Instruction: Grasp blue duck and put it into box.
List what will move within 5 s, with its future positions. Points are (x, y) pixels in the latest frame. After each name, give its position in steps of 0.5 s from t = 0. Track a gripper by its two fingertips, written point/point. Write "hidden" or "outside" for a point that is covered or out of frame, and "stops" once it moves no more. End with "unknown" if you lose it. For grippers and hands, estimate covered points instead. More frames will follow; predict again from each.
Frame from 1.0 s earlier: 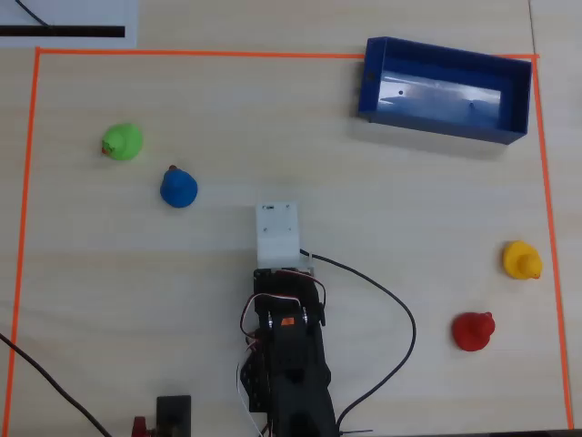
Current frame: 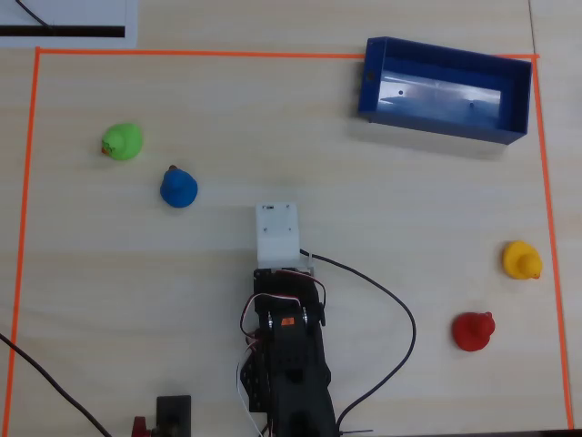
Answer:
gripper: (280, 270)/(270, 270) (280, 270)/(270, 270) (280, 270)/(270, 270) (280, 270)/(270, 270) (280, 270)/(278, 270) (254, 216)/(236, 219) (211, 180)/(177, 187) (191, 183)/(157, 189) (192, 185)/(157, 191) (195, 177)/(167, 182) (217, 132)/(205, 132)

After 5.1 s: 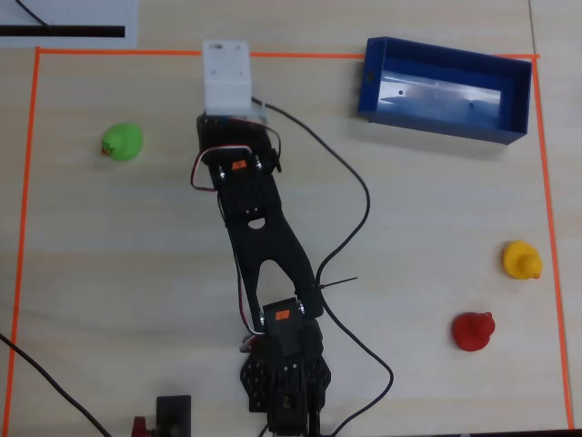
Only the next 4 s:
gripper: (229, 114)/(217, 113) (418, 18)/(408, 13) (427, 64)/(419, 59) (437, 77)/(409, 61) (445, 35)/(439, 28) (274, 195)/(274, 195) (280, 272)/(280, 272) stops

